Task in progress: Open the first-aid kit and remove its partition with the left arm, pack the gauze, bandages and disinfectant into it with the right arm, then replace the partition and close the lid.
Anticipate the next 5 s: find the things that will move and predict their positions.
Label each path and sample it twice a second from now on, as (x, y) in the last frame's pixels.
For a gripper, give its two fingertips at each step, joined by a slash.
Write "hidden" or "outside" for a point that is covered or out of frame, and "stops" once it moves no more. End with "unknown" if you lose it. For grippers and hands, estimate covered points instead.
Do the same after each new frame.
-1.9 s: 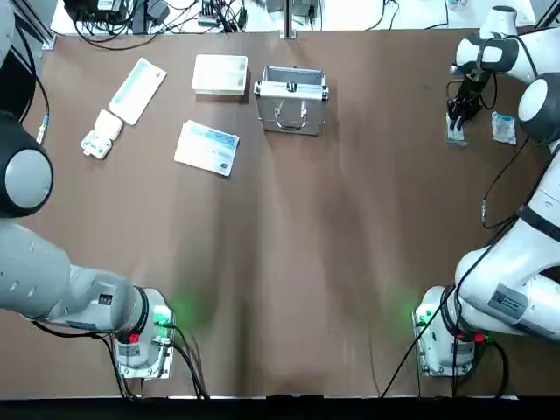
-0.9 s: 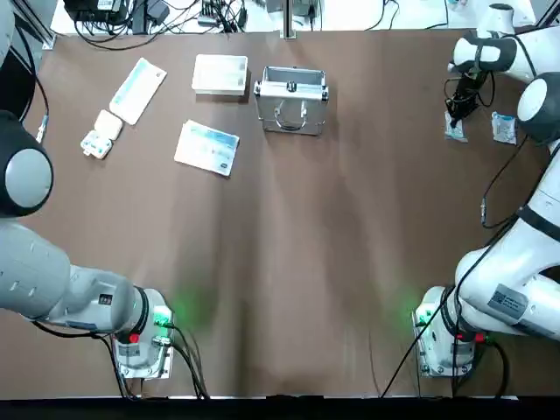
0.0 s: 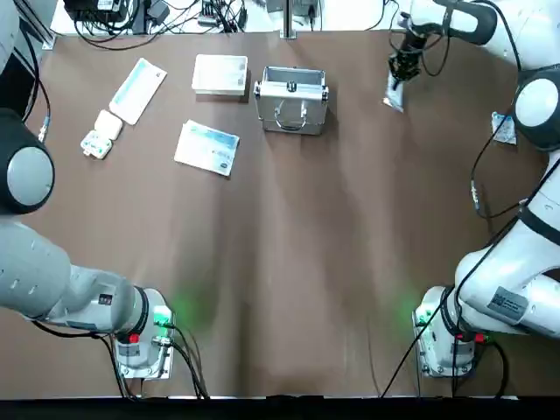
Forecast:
small blue-white packet: (395, 92) (343, 73) (315, 66) (297, 67) (294, 82) hidden hidden hidden hidden hidden hidden
right gripper: (393, 88)/(396, 89) (341, 69)/(344, 70) (314, 60)/(317, 62) (296, 61)/(298, 63) (290, 78)/(293, 80) (288, 77)/(298, 82) (286, 75)/(299, 84) (316, 61)/(329, 72) (351, 46)/(363, 58) (394, 48)/(408, 59) (446, 71)/(467, 77)

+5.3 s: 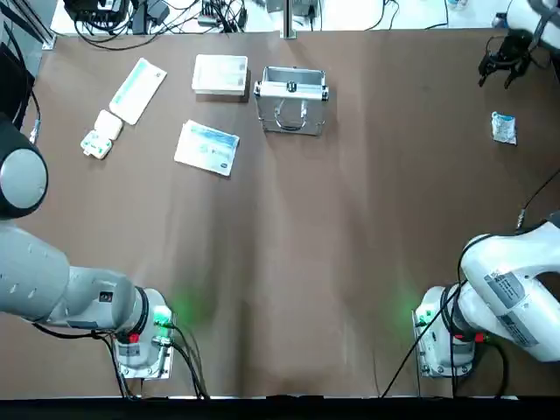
small blue-white packet: (504, 128) (504, 128) (504, 128) (502, 127) (499, 126) (479, 113) (428, 88) (371, 69) (325, 65) (305, 68) hidden
right gripper: (480, 87)/(506, 88) (488, 112)/(512, 114) (489, 125)/(512, 126) (489, 126)/(508, 127) (493, 124)/(502, 124) (475, 107)/(479, 107) (426, 81)/(431, 83) (372, 61)/(377, 64) (325, 58)/(329, 61) (303, 64)/(309, 69) (295, 67)/(306, 75)

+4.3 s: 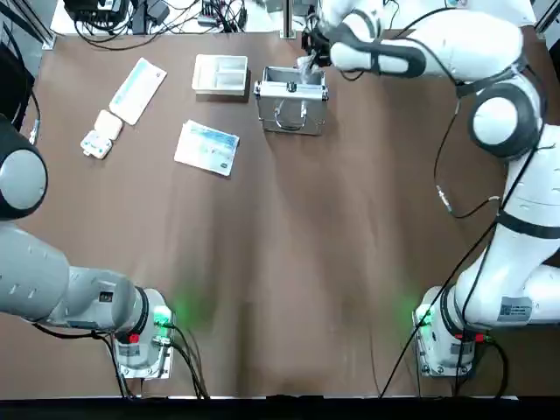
left gripper: outside outside outside outside outside (164, 33)/(189, 30) (179, 49)/(203, 46) (188, 70)/(211, 67) (194, 80)/(215, 78) (199, 81)/(218, 80) (202, 83)/(218, 82)
right gripper: (306, 62)/(310, 66) (299, 65)/(307, 72) (291, 68)/(305, 79) (297, 67)/(314, 78) (358, 45)/(372, 45) (411, 23)/(424, 19) (430, 5)/(447, 19) (430, 10)/(453, 22) (443, 12)/(469, 18) (463, 4)/(492, 6) (463, 11)/(495, 12)

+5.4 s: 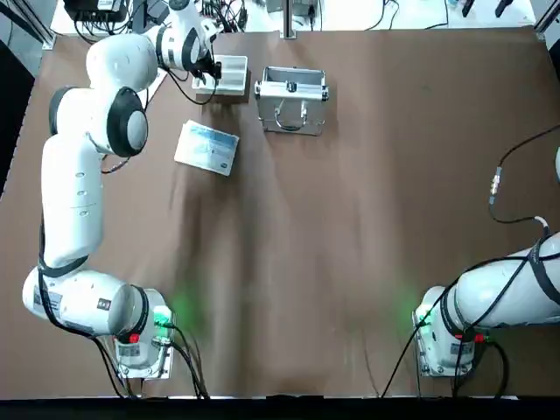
white partition tray: (220, 74) (220, 74) (220, 74) (219, 74) (219, 74) (215, 58) (210, 39) (219, 27) (234, 24) (256, 33) (270, 34)
left gripper: (205, 84)/(218, 84) (207, 83)/(218, 83) (209, 83)/(216, 83) (210, 82)/(216, 82) (212, 82)/(215, 82) (208, 66)/(211, 66) (203, 49)/(207, 48) (211, 39)/(215, 38) (225, 37)/(229, 36) (247, 46)/(251, 45) (262, 48)/(265, 47)
right gripper: (464, 17)/(497, 17) (476, 14)/(509, 16) (474, 11)/(507, 15) (475, 10)/(508, 14) (476, 8)/(509, 12) (477, 6)/(510, 10) (479, 4)/(512, 8) (479, 4)/(512, 8) (479, 4)/(513, 8) (480, 5)/(514, 8) (482, 8)/(515, 8)

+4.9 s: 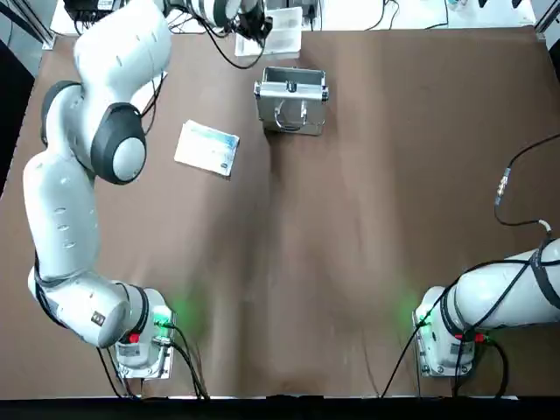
white partition tray: (269, 33) (278, 41) (283, 48) (287, 54) (289, 57) (292, 59) (291, 64) (292, 67) (292, 72) (292, 77) (294, 81)
left gripper: (261, 47)/(264, 46) (270, 55)/(273, 54) (275, 61)/(278, 60) (278, 67)/(282, 66) (281, 69)/(284, 69) (283, 71)/(287, 71) (283, 76)/(286, 75) (283, 79)/(287, 79) (283, 83)/(287, 83) (284, 88)/(287, 87) (285, 91)/(289, 90)
right gripper: (481, 7)/(514, 8) (487, 12)/(520, 11) (488, 14)/(521, 13) (488, 17)/(520, 16) stops

